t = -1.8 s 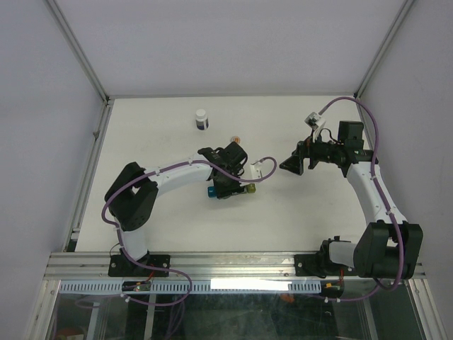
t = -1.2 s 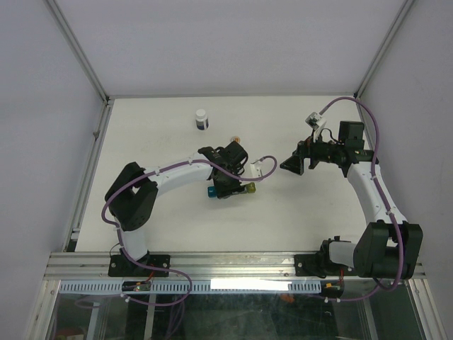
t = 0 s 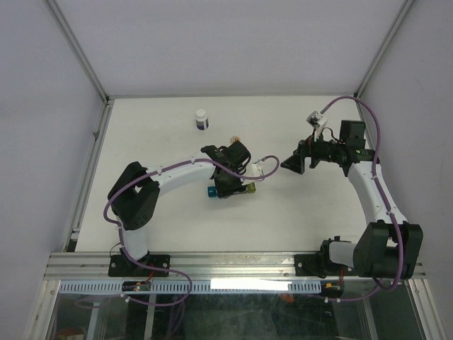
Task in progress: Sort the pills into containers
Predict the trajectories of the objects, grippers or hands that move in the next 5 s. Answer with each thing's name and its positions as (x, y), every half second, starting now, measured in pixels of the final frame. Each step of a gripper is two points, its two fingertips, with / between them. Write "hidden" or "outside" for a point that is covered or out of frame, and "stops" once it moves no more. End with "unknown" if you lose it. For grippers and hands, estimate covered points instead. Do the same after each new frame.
clear pill bottle: hidden hidden hidden (226, 189) (224, 190) (222, 192) (218, 195) (212, 197) (210, 198) (210, 198) (215, 199)
orange bottle cap: (235, 140) (235, 140) (235, 140) (235, 140) (235, 140) (235, 140) (235, 140) (235, 140) (235, 140) (236, 140) (244, 142)
small yellow pill: hidden hidden hidden (279, 204) (287, 206) (297, 208) stops
robot's left gripper: (224, 186)/(226, 197) (224, 185)/(227, 197) (222, 186)/(225, 198) (227, 189)/(232, 201) (227, 186)/(232, 199) (226, 187)/(231, 200) (221, 192)/(226, 205) (215, 193)/(221, 205) (215, 194)/(220, 206) (214, 194)/(220, 206) (218, 197)/(223, 210)
robot's right gripper: (282, 164)/(293, 152) (282, 164)/(293, 153) (282, 164)/(293, 153) (280, 167)/(290, 154) (275, 178)/(283, 163) (276, 182)/(283, 166) (261, 158)/(261, 138) (239, 151)/(240, 134) (236, 149)/(238, 135) (234, 144)/(235, 136) (240, 145)/(241, 139)

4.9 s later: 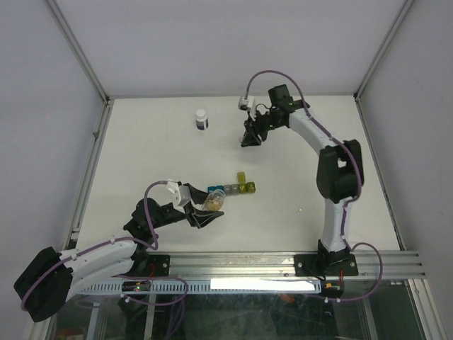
clear pill bottle: (214, 200) (226, 193) (237, 190) (243, 188) (243, 190) (244, 192) (243, 185) (242, 171) (242, 163) (245, 171) (248, 187)
orange bottle cap: (243, 141) (257, 151) (255, 167) (251, 177) (249, 180) (249, 184) (247, 176) (243, 160) (244, 152) (248, 161) (252, 179)
robot's left gripper: (219, 197)/(223, 210) (236, 187)/(238, 201) (248, 189)/(249, 203) (252, 188)/(252, 202) (252, 190)/(253, 203) (253, 196)/(253, 208) (251, 186)/(253, 199) (245, 167)/(254, 176) (247, 160)/(255, 169) (249, 166)/(256, 177) (256, 190)/(258, 204)
robot's right gripper: (242, 144)/(244, 138) (257, 162)/(255, 151) (254, 179)/(251, 169) (251, 184)/(248, 174) (248, 187)/(245, 177) (249, 192)/(246, 182) (245, 184)/(244, 174) (238, 162)/(242, 155) (238, 164)/(248, 151) (255, 174)/(256, 150) (260, 199)/(249, 171)

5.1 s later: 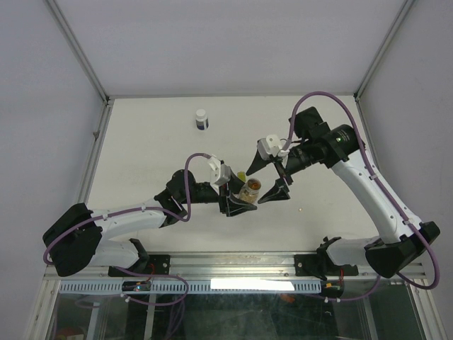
clear pill bottle: (249, 192) (249, 193) (248, 194) (248, 193) (244, 183) (243, 179) (244, 177) (244, 176) (247, 188) (249, 196) (248, 192)
orange bottle cap: (253, 185) (253, 187) (253, 187) (251, 185) (246, 173) (245, 169) (245, 167) (246, 167) (251, 181) (254, 189) (252, 184)
robot's left gripper: (256, 193)/(257, 206) (256, 195)/(257, 209) (256, 195)/(257, 209) (254, 193)/(256, 206) (246, 180)/(253, 191) (244, 175)/(253, 185) (245, 175)/(254, 185) (244, 173)/(252, 182) (252, 189)/(256, 201) (256, 201)/(256, 214) (257, 201)/(256, 214)
robot's right gripper: (258, 201)/(247, 175) (254, 198)/(248, 179) (253, 195)/(248, 183) (250, 193)/(247, 182) (244, 179)/(245, 170) (242, 172)/(246, 164) (244, 171)/(248, 163) (253, 176)/(260, 159) (266, 193)/(260, 167) (258, 205)/(249, 183) (253, 199)/(249, 188)

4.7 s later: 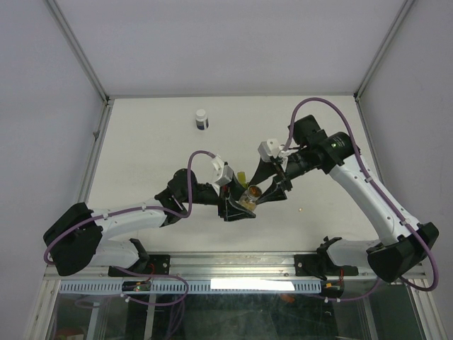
clear pill bottle: (250, 198) (247, 187) (246, 186) (247, 193) (248, 199) (249, 202) (248, 203) (248, 199) (248, 196) (247, 192) (249, 196)
orange bottle cap: (254, 191) (251, 178) (250, 177) (251, 185) (252, 193) (253, 195) (253, 195) (253, 192) (252, 189) (251, 185) (253, 190)
robot's left gripper: (257, 201)/(256, 214) (255, 194)/(257, 206) (244, 171)/(253, 180) (244, 186)/(250, 197) (252, 204)/(252, 217) (254, 205)/(254, 217) (255, 205)/(254, 217) (254, 200)/(255, 212) (247, 178)/(256, 188) (250, 187)/(255, 198) (256, 205)/(255, 217)
robot's right gripper: (255, 202)/(249, 187) (251, 194)/(248, 183) (244, 172)/(250, 160) (262, 179)/(264, 155) (263, 208)/(252, 183) (257, 211)/(248, 192) (253, 205)/(248, 194) (251, 201)/(248, 191) (246, 185)/(250, 170) (263, 192)/(259, 165) (260, 212)/(249, 189)

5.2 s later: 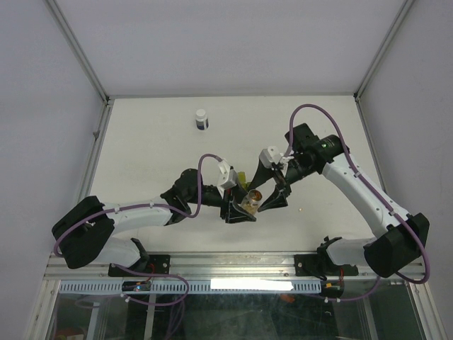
clear pill bottle: (251, 202) (250, 199) (248, 189) (243, 174) (242, 196) (246, 199) (247, 199) (248, 199) (248, 190) (245, 183) (250, 197)
orange bottle cap: (256, 195) (255, 191) (252, 180) (244, 167) (244, 189) (249, 191) (250, 192) (251, 192) (249, 181) (247, 176) (254, 189)
robot's left gripper: (257, 205)/(256, 218) (258, 205)/(257, 217) (251, 187)/(258, 198) (240, 176)/(250, 184) (249, 198)/(251, 210) (255, 202)/(254, 214) (255, 202)/(255, 214) (255, 201)/(255, 213) (249, 189)/(256, 200) (246, 185)/(254, 194) (255, 198)/(259, 210)
robot's right gripper: (257, 210)/(248, 191) (254, 204)/(249, 193) (250, 187)/(250, 178) (257, 180)/(261, 160) (261, 203)/(253, 177) (255, 210)/(245, 190) (251, 204)/(244, 190) (249, 201)/(245, 191) (245, 189)/(245, 180) (254, 180)/(256, 158) (254, 202)/(247, 180)

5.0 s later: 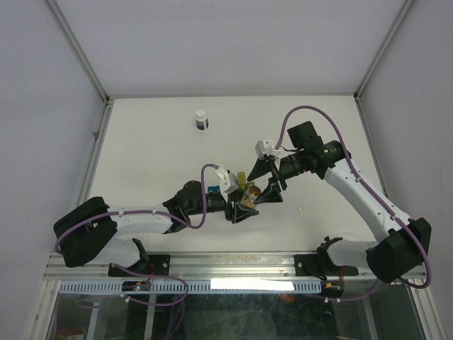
clear pill bottle: (250, 198) (250, 197) (250, 194) (261, 180) (300, 156) (329, 153) (337, 152) (336, 152) hidden (338, 151) hidden
orange bottle cap: (254, 191) (253, 190) (254, 186) (268, 170) (307, 148) (336, 145) (343, 143) hidden hidden (343, 143) hidden
multicoloured pill organizer: (231, 189) (231, 189) (231, 189) (231, 189) (231, 189) (231, 189) (231, 189) (231, 189) (232, 189) (234, 189) (242, 191)
robot's left gripper: (255, 199)/(259, 211) (255, 199)/(259, 211) (253, 192)/(259, 204) (243, 178)/(256, 199) (222, 179)/(238, 199) (216, 180)/(228, 202) (220, 181)/(229, 205) (221, 183)/(225, 203) (223, 187)/(226, 198) (227, 190)/(229, 199) (234, 191)/(235, 200)
robot's right gripper: (253, 202)/(247, 180) (252, 199)/(249, 188) (251, 191)/(250, 181) (262, 175)/(263, 167) (316, 145)/(324, 141) (338, 143)/(347, 142) (334, 145)/(353, 140) (291, 144)/(304, 131) (264, 165)/(269, 161) (257, 171)/(257, 170) (252, 178)/(252, 178)

